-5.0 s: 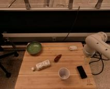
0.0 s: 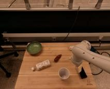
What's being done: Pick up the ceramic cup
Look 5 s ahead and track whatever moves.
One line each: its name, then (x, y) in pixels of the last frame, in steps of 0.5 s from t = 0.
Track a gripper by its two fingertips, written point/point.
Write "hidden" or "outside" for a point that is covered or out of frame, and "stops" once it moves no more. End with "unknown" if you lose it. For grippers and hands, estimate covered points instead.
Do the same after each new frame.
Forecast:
translucent whitish cup: (64, 74) (64, 74) (64, 74) (64, 74) (64, 74) (64, 73) (64, 74) (64, 74) (65, 74) (67, 73) (66, 72)
robot's right gripper: (78, 72)/(68, 61) (77, 73)/(66, 63) (76, 73)/(64, 64) (75, 74)/(63, 65) (74, 74)/(63, 65) (75, 77)/(62, 68) (78, 80)/(64, 72) (78, 82)/(65, 74) (73, 80)/(67, 76) (72, 78)/(69, 76) (70, 76)/(69, 75)

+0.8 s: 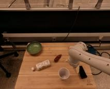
translucent whitish cup: (64, 74) (64, 74) (64, 74) (64, 74) (64, 74) (64, 74) (64, 74) (67, 73) (67, 73) (66, 71) (66, 70)
robot's right gripper: (76, 73)/(65, 64) (75, 74)/(64, 65) (74, 74)/(63, 66) (75, 75)/(62, 66) (77, 80)/(64, 71) (78, 82)/(65, 73) (75, 81)/(66, 75) (71, 79)/(69, 77) (70, 76)/(69, 76) (70, 74)/(69, 74) (70, 73)/(69, 72)

